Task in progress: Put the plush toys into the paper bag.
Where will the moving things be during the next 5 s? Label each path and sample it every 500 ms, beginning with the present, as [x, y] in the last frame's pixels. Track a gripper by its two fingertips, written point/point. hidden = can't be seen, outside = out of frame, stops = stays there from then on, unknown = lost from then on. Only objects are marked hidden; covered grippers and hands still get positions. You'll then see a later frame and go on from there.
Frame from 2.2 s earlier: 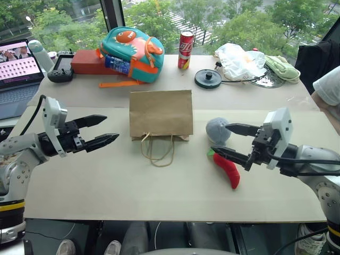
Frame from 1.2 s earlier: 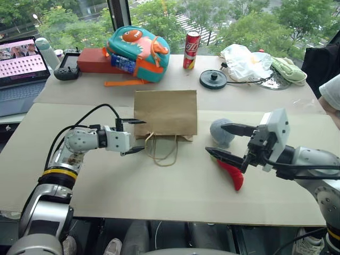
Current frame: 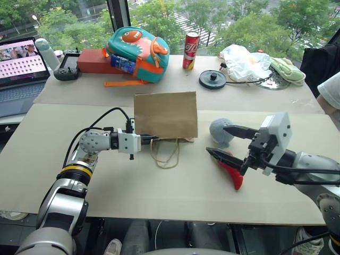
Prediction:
left gripper: [158, 137]/[158, 139] [160, 126]/[160, 127] [160, 118]/[161, 120] [163, 117]/[164, 119] [163, 109]/[164, 112] [161, 97]/[161, 99] [160, 92]/[161, 94] [161, 100]/[162, 102] [163, 108]/[164, 110] [165, 108]/[166, 110] [168, 100]/[168, 102]
right gripper: [223, 128]/[206, 148] [222, 128]/[205, 148] [203, 138]/[194, 148] [188, 139]/[185, 142] [182, 140]/[180, 142] [181, 141]/[179, 143] [181, 141]/[179, 143] [177, 137]/[176, 139] [176, 134]/[174, 135] [182, 137]/[180, 139] [180, 139]/[179, 141]

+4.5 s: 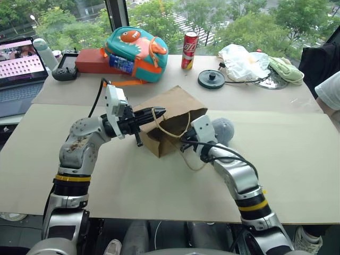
grey plush toy: [222, 132] [222, 132] [221, 132] [220, 132] [219, 131] [220, 131] [220, 126] [200, 117] [179, 117] [174, 115] [171, 117]
left gripper: [165, 108]/[166, 110] [168, 100]/[168, 102] [169, 98]/[169, 100] [168, 104]/[168, 106] [167, 105]/[168, 107] [166, 103]/[166, 105] [165, 100]/[165, 102] [164, 97]/[165, 99] [165, 98]/[166, 100] stops
right gripper: [182, 137]/[180, 139] [180, 139]/[179, 141] [182, 139]/[180, 141] [201, 128]/[199, 131] [224, 119]/[221, 123] [223, 122]/[217, 130] [221, 121]/[214, 129] [202, 115]/[195, 121] [181, 112]/[175, 118] [188, 104]/[178, 113] [221, 121]/[204, 134]

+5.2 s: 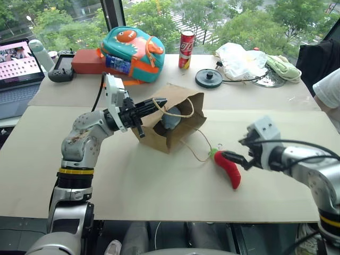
grey plush toy: [171, 117] [171, 117] [171, 117] [171, 117] [172, 117] [172, 117] [171, 117] [169, 117] [169, 118] [171, 116] [178, 114]
red chili pepper plush: [226, 167] [227, 166] [228, 163] [195, 140] [172, 127] [169, 132] [166, 137] [165, 136] [165, 136] [167, 133] [172, 128]
left gripper: [167, 99]/[167, 101] [166, 100]/[167, 102] [166, 100]/[166, 102] [167, 99]/[168, 101] [168, 98]/[169, 101] [169, 99]/[170, 101] [170, 100]/[171, 102] [170, 99]/[170, 102] [169, 99]/[170, 101] [169, 95]/[169, 97] [164, 83]/[166, 85]
right gripper: [239, 141]/[221, 154] [237, 157]/[224, 169] [233, 161]/[228, 165] [199, 140]/[194, 144] [176, 125]/[170, 131] [181, 117]/[169, 130] [189, 115]/[172, 131] [190, 137]/[177, 150] [188, 145]/[182, 152] [189, 137]/[187, 139] [191, 116]/[189, 117]

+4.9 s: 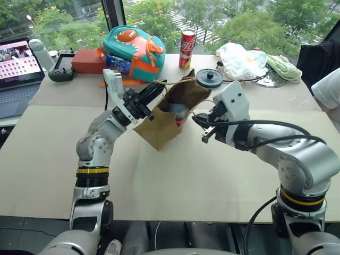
brown paper bag: [172, 110] [176, 124] [176, 124] [176, 124] [176, 124] [177, 123] [176, 122] [175, 121] [174, 119] [174, 118] [175, 108]
grey plush toy: [177, 112] [181, 123] [183, 124] [182, 124] [182, 124] [183, 123] hidden hidden hidden hidden hidden
red chili pepper plush: [173, 126] [171, 134] [172, 138] [172, 138] [172, 138] [171, 137] hidden hidden hidden [162, 127] [161, 120]
left gripper: [165, 80]/[167, 81] [160, 96]/[161, 98] [153, 97]/[166, 104] [131, 110]/[140, 116] [137, 125]/[145, 138] [145, 127]/[155, 143] [148, 127]/[160, 143] [150, 127]/[166, 143] [156, 130]/[166, 138] [162, 130]/[165, 132] [163, 123]/[165, 124]
right gripper: [193, 116]/[191, 117] [183, 115]/[182, 116] [198, 107]/[179, 125] [210, 109]/[196, 133] [194, 147]/[193, 149] [180, 134]/[178, 135] [172, 130]/[171, 131] [165, 125]/[163, 127] [163, 125]/[162, 126] [165, 127]/[164, 128] [189, 145]/[187, 146]

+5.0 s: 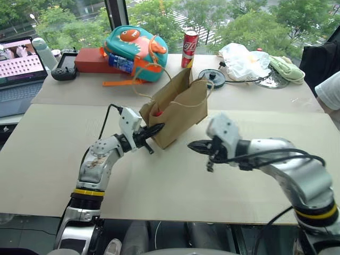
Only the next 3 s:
brown paper bag: [175, 108] [171, 133] [171, 152] [172, 154] [171, 151] stops
red chili pepper plush: [161, 120] [153, 139] [150, 155] [151, 157] [151, 154] [150, 156] [149, 158]
left gripper: [163, 123]/[165, 124] [151, 142]/[153, 143] [147, 157]/[149, 158] [149, 158]/[151, 159] [146, 152]/[148, 156] [136, 139]/[137, 154] [120, 129]/[118, 154]
right gripper: [189, 145]/[187, 146] [217, 142]/[216, 143] [234, 140]/[233, 142] [234, 140]/[233, 141] [233, 138]/[231, 140] [232, 136]/[231, 138] [230, 135]/[229, 137]

